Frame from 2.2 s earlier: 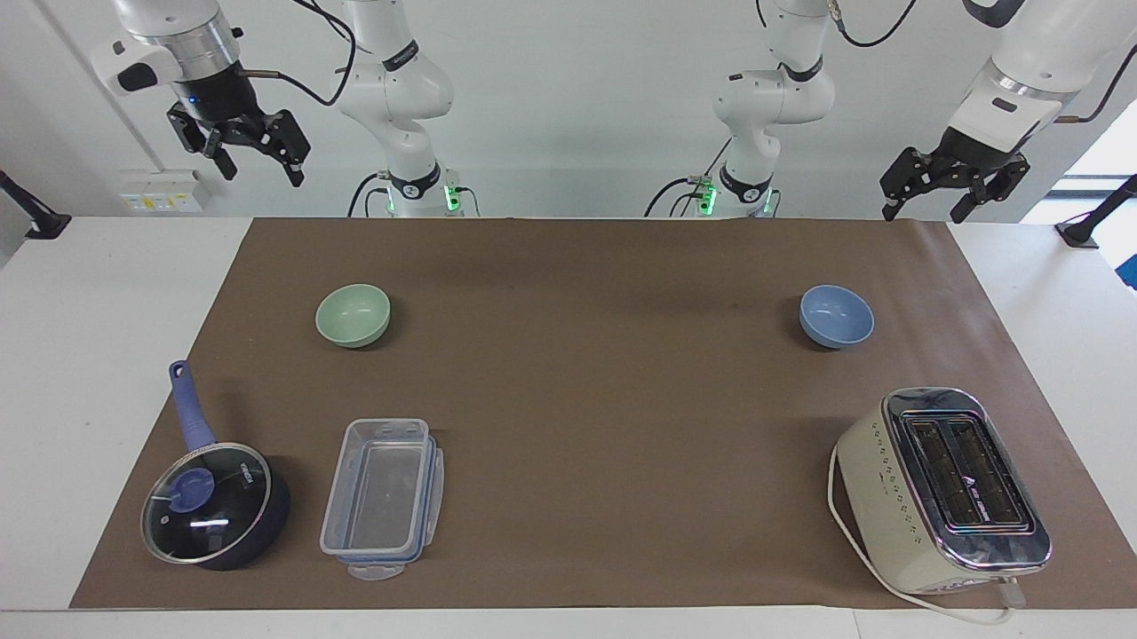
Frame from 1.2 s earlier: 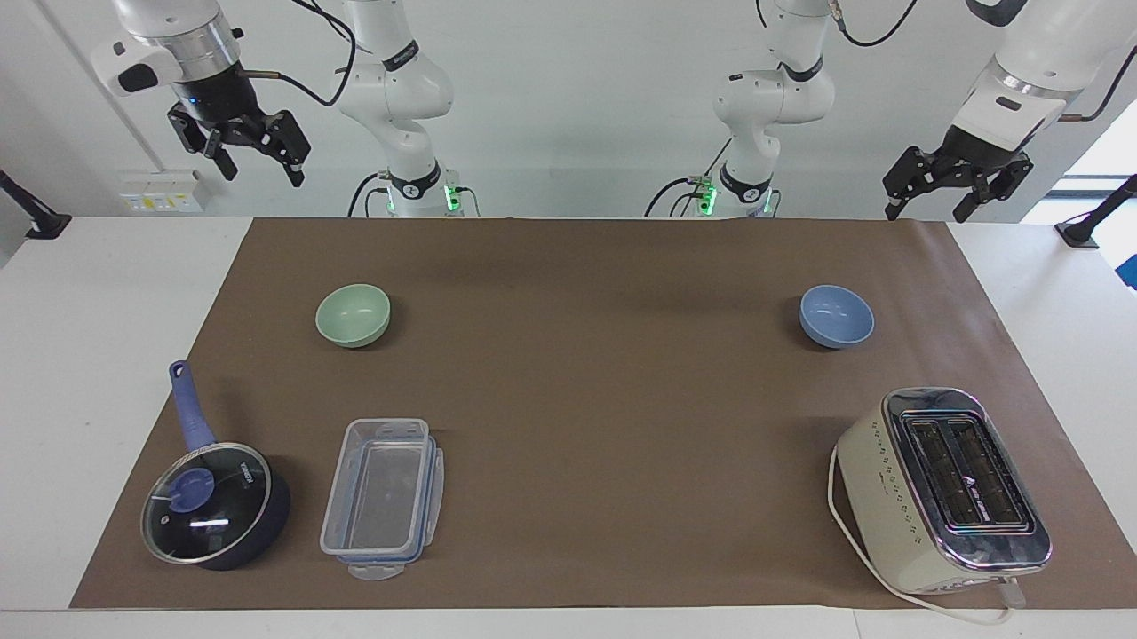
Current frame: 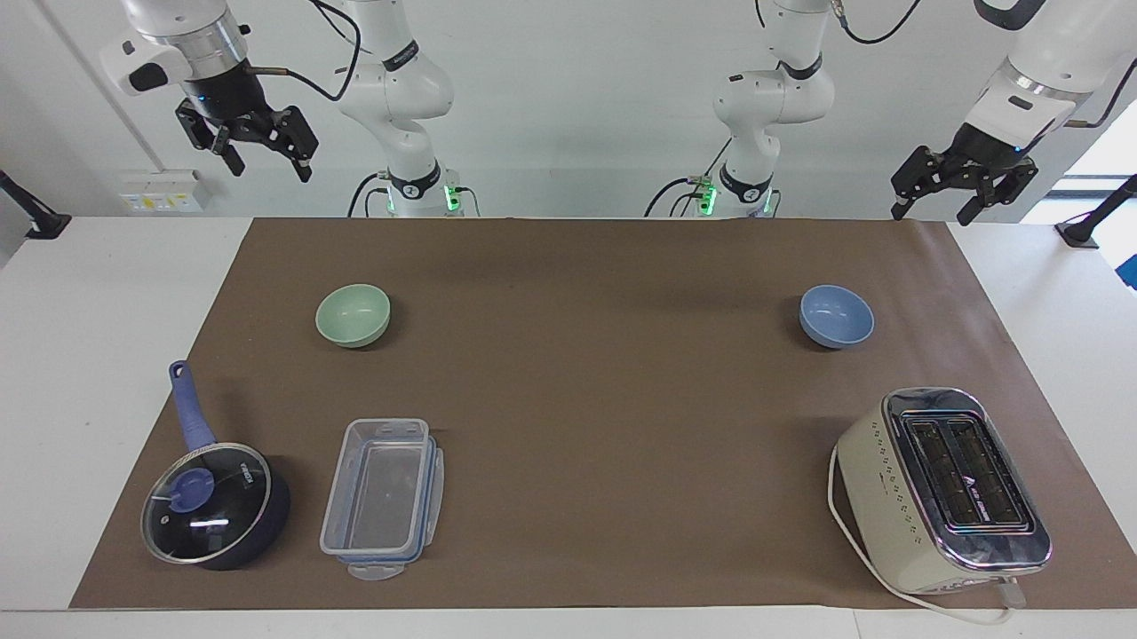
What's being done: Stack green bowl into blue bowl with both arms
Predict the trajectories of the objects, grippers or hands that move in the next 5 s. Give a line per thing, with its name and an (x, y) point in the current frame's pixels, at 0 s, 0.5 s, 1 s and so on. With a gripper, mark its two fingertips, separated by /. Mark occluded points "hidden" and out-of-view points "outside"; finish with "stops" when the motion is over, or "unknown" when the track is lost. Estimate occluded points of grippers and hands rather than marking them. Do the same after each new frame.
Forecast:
blue bowl: (837, 316) (837, 316) (837, 316) (837, 316) (837, 316) (837, 316) (837, 316) (837, 316) (837, 314) (832, 308) (792, 305)
robot's left gripper: (901, 216)/(962, 220) (913, 222)/(969, 233) (907, 250)/(956, 263) (886, 270)/(929, 285) (872, 289)/(912, 304) (856, 313)/(895, 326) (849, 321)/(879, 331) (855, 326)/(869, 330) (859, 325)/(860, 326) (856, 319)/(858, 320) (816, 313)/(817, 313)
robot's right gripper: (242, 171)/(304, 177) (244, 170)/(307, 176) (239, 169)/(300, 175) (241, 168)/(304, 172) (240, 164)/(303, 167) (239, 175)/(302, 177) (258, 233)/(317, 235) (290, 295)/(341, 293) (296, 312)/(343, 309) (298, 316)/(344, 313) (305, 318)/(341, 316)

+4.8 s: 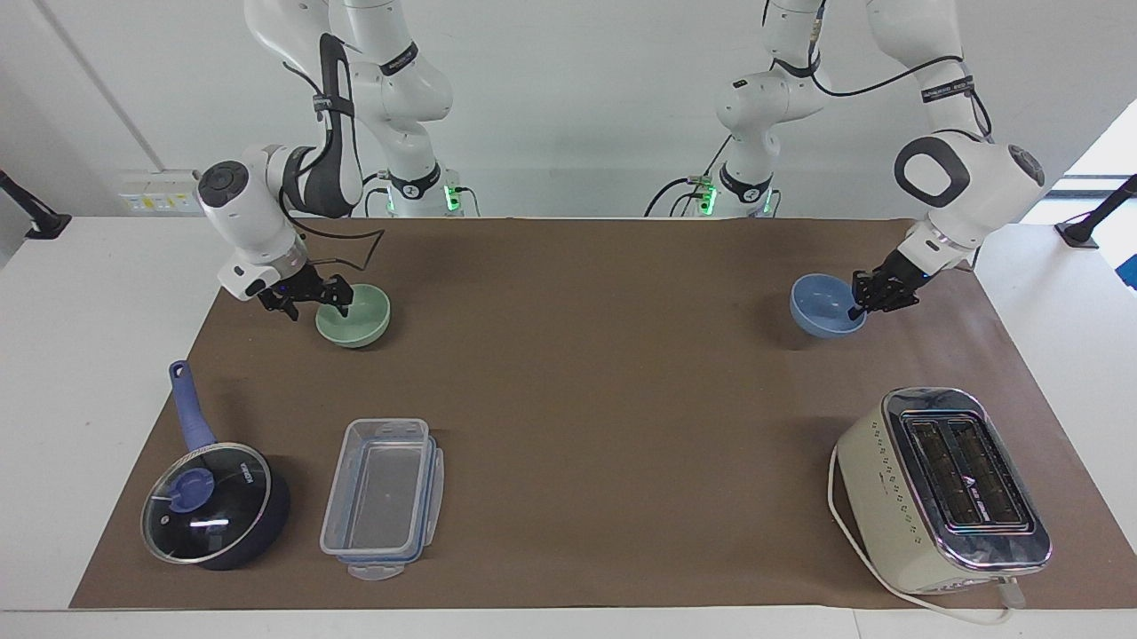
green bowl: (353, 316) (353, 316) (353, 317) (348, 319) (329, 298) (326, 270) (384, 265) (425, 258) (529, 264) (556, 278) (570, 294)
blue bowl: (828, 305) (749, 305) (698, 307) (625, 311) (579, 316) (568, 318) stops
robot's left gripper: (840, 313)/(842, 314) (773, 316)/(774, 316) (675, 314)/(677, 314) (617, 318)/(618, 318) (595, 322)/(599, 322) (585, 320)/(623, 325) (673, 307)/(719, 312) (818, 253)/(876, 259) (881, 240)/(943, 243) stops
robot's right gripper: (299, 317)/(345, 314) (317, 319)/(332, 318) (323, 320)/(325, 320) (305, 319)/(308, 319) (285, 301)/(288, 300) (284, 273)/(287, 273) (335, 266)/(338, 266) (421, 255)/(424, 255) (504, 269)/(506, 269) (529, 283)/(531, 283) (534, 294)/(536, 294)

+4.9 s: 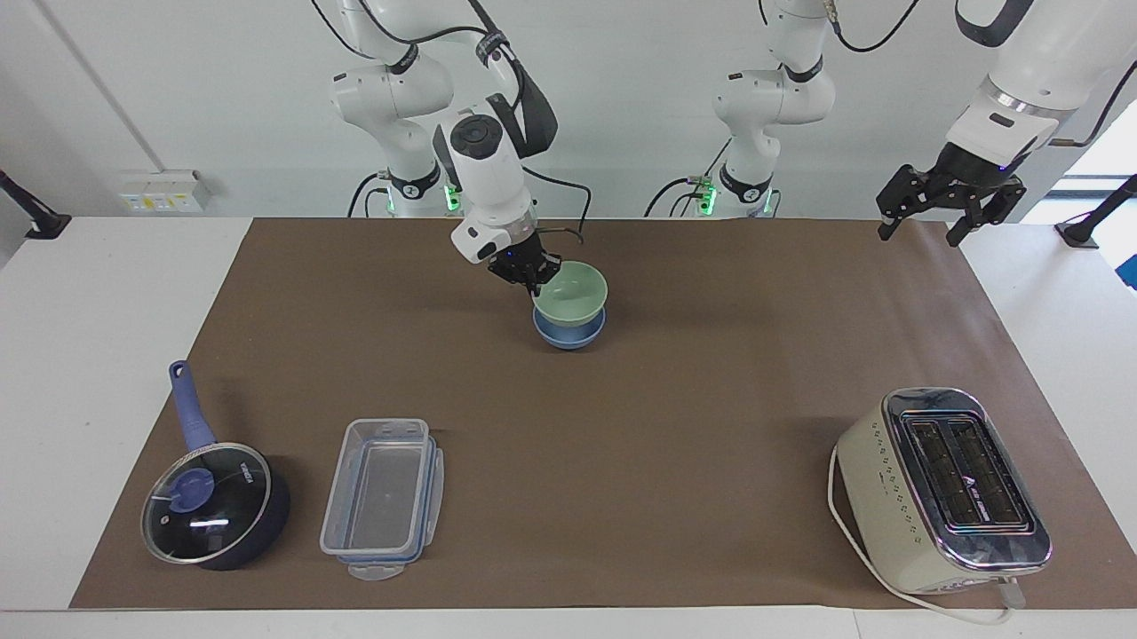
robot's right gripper: (534, 292)/(536, 292) (534, 301)/(536, 301) (535, 305)/(537, 305) (535, 305)/(538, 306) (535, 308)/(537, 308) (532, 311)/(540, 312) (515, 305)/(559, 305) (473, 299)/(522, 300) (441, 263)/(495, 265) (394, 232)/(452, 237) (329, 199)/(385, 209)

